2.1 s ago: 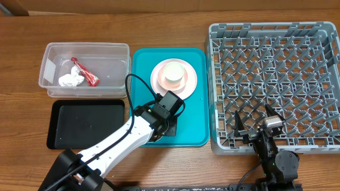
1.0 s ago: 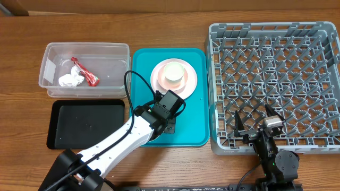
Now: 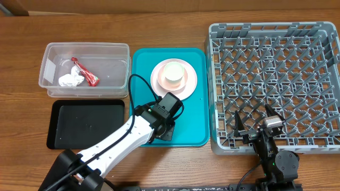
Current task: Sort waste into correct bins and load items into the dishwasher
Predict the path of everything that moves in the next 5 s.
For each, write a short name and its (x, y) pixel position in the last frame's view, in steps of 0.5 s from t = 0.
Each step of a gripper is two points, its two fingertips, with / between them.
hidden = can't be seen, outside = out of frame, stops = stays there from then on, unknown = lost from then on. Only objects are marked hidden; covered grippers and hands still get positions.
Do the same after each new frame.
white bowl: hidden hidden hidden (147, 112) (125, 107) (107, 104) (96, 105) (91, 106) (85, 107) (85, 105) (88, 105)
robot's left gripper: (158, 130)/(163, 132) (161, 132)/(162, 133) (162, 130)/(162, 130) (162, 112)/(162, 112) (138, 103)/(138, 103) (114, 96)/(114, 96) (100, 95)/(100, 95) (92, 99)/(92, 99) (85, 100)/(85, 100) stops

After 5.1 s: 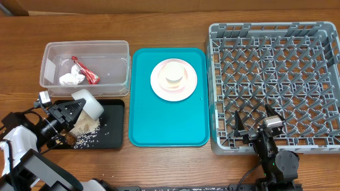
white bowl: (88, 105) (89, 104) (89, 103) (89, 103) (98, 103) (114, 105) (127, 108) (142, 112) (157, 117) (158, 120) (161, 120)
robot's left gripper: (84, 100)/(84, 100) (85, 100)/(85, 100) (84, 99)/(84, 99) (84, 99)/(84, 99) (91, 99)/(91, 99) (109, 99)/(109, 99) (126, 103)/(126, 103) (141, 107)/(141, 107) (166, 115)/(166, 114) (173, 116)/(173, 116) (168, 116)/(173, 116)

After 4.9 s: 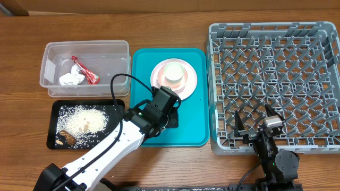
white bowl: (158, 120) (169, 119) (170, 117) (168, 116) stops
robot's left gripper: (169, 116)/(172, 116) (167, 110)/(180, 110) (147, 87)/(174, 87) (142, 84)/(169, 82) (142, 83)/(170, 82) (128, 79)/(155, 75) (89, 84)/(115, 71) (74, 91)/(98, 75) stops
robot's right gripper: (235, 114)/(265, 107) (235, 114)/(265, 107) (235, 114)/(265, 107) (235, 114)/(265, 107) (236, 113)/(265, 107) (254, 109)/(288, 106) (208, 89)/(227, 79) (177, 99)/(191, 94) (185, 109)/(195, 106) (179, 115)/(189, 113) (180, 120)/(189, 118)

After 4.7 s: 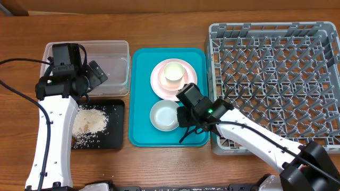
white bowl: (166, 115) (166, 115) (166, 115) (164, 115) (163, 115) (166, 115) (179, 99) (209, 63) (232, 46) (250, 35) (258, 33)
robot's right gripper: (179, 117)/(189, 115) (179, 118)/(188, 116) (179, 119)/(186, 118) (176, 113)/(179, 112) (179, 113)/(181, 112) (179, 113)/(180, 113) (192, 102)/(192, 102) (228, 67)/(228, 67) (248, 49)/(248, 49) (275, 32)/(275, 32) (265, 35)/(266, 35)

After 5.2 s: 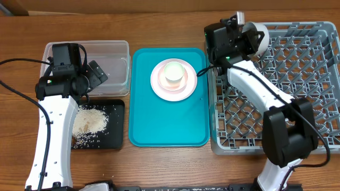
white bowl: (256, 39) (237, 44) (242, 47) (238, 48) (229, 53) (225, 60) stops
robot's right gripper: (264, 38)/(264, 38) (245, 42)/(245, 41) (248, 43)/(248, 43) (243, 48)/(245, 45) (227, 44)/(235, 34) (222, 40)/(231, 31) (229, 29)/(245, 23) (284, 16)/(310, 19) outside outside outside

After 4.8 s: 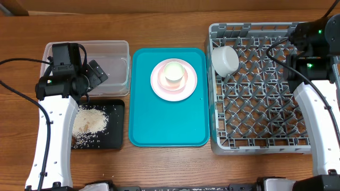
robot's right gripper: outside outside outside outside (328, 27)/outside (306, 36)/outside (302, 31)/outside (311, 19)/outside (239, 42)/(289, 36) (196, 66)/(232, 55) (191, 78)/(225, 67)

